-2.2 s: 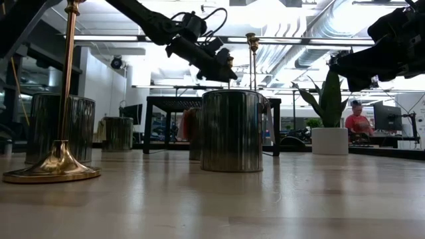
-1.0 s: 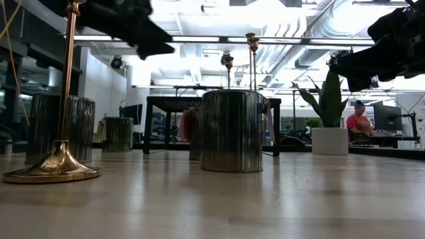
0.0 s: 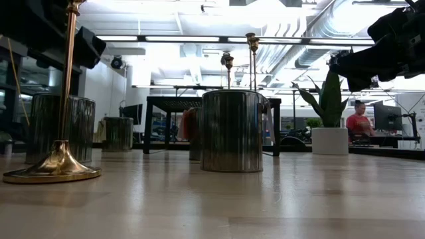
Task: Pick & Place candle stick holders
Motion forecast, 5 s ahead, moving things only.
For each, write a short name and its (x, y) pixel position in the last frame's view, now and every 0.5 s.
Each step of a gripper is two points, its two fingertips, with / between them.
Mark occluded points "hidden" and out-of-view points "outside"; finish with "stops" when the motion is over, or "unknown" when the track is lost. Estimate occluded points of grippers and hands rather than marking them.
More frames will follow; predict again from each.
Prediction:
brass candlestick holder: (64, 93) (64, 93) (65, 93) (65, 92) (80, 82) (129, 50) (184, 26) (204, 29) (213, 44) (226, 56) (227, 63)
robot's left gripper: (99, 51)/(69, 35) (87, 45)/(34, 17) (83, 39)/(40, 16) (89, 38)/(72, 28) (84, 35)/(82, 33) (146, 1)/(145, 0) (195, 4)/(195, 3) (208, 17)/(208, 17) (215, 35)/(216, 35) (227, 50)/(227, 50) (227, 59)/(228, 59)

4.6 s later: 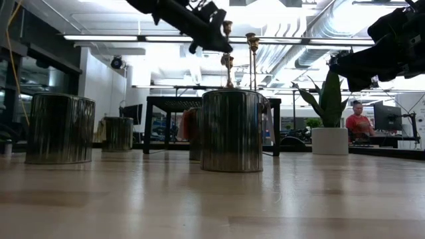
brass candlestick holder: (228, 58) (226, 64) (227, 67) (229, 68) (229, 68) (230, 68) (231, 68) (232, 68) stops
robot's left gripper: (229, 52)/(230, 52) (227, 60)/(227, 60) (230, 61)/(230, 61) (231, 62)/(232, 62) (231, 64)/(231, 63) (232, 64)/(232, 64) (232, 64)/(233, 63) (234, 63)/(235, 62) (234, 63)/(236, 62) (233, 63)/(238, 61) (232, 56)/(236, 54)

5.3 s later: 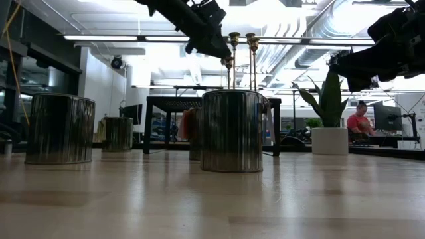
robot's left gripper: (225, 58)/(229, 56) (190, 73)/(194, 71) (138, 95)/(145, 94) (112, 100)/(119, 101) (106, 112)/(113, 113) (101, 119)/(108, 121) (99, 123)/(107, 124) (99, 124)/(103, 125) (99, 125)/(100, 125) (106, 119)/(106, 119) (108, 115)/(109, 115)

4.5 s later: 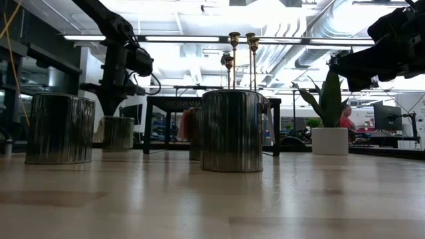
robot's left gripper: (106, 119)/(106, 119) (108, 115)/(109, 115) (106, 113)/(106, 113) (101, 118)/(110, 120) (106, 123)/(109, 124) (108, 119)/(108, 119) (111, 112)/(111, 112) (113, 102)/(115, 101) (114, 114)/(125, 109) (109, 111)/(118, 109) (107, 108)/(119, 107)

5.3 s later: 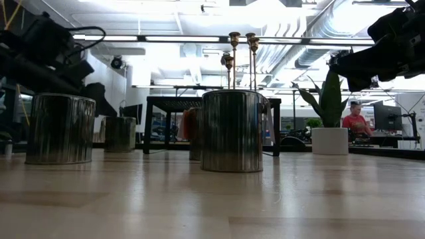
shiny metal can: (120, 134) (120, 134) (120, 134) (120, 134) (121, 134) (123, 134) (125, 135) (125, 135) (129, 135) (127, 135) (124, 130)
robot's left gripper: (97, 114)/(114, 115) (95, 119)/(113, 119) (100, 127)/(119, 128) (103, 132)/(125, 135) (112, 135)/(135, 137) (112, 140)/(136, 141) (111, 141)/(136, 143) (113, 138)/(138, 141) (120, 137)/(144, 139) (118, 137)/(141, 138) (114, 131)/(137, 134)

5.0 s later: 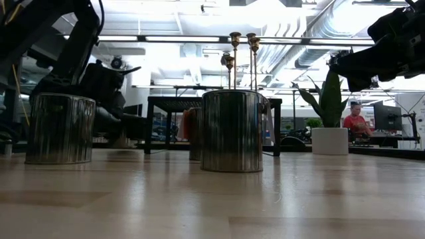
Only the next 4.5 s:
shiny metal can: (124, 130) (122, 116) (120, 91) (144, 79) (166, 69) (185, 69) (196, 77) (200, 84) (202, 88) (201, 91)
robot's left gripper: (114, 131)/(137, 134) (111, 115)/(134, 118) (112, 90)/(134, 93) (138, 77)/(156, 78) (166, 78)/(177, 73) (189, 74)/(196, 69) (202, 83)/(206, 77) (205, 87)/(209, 83) (206, 93)/(208, 89) (207, 96)/(209, 93)

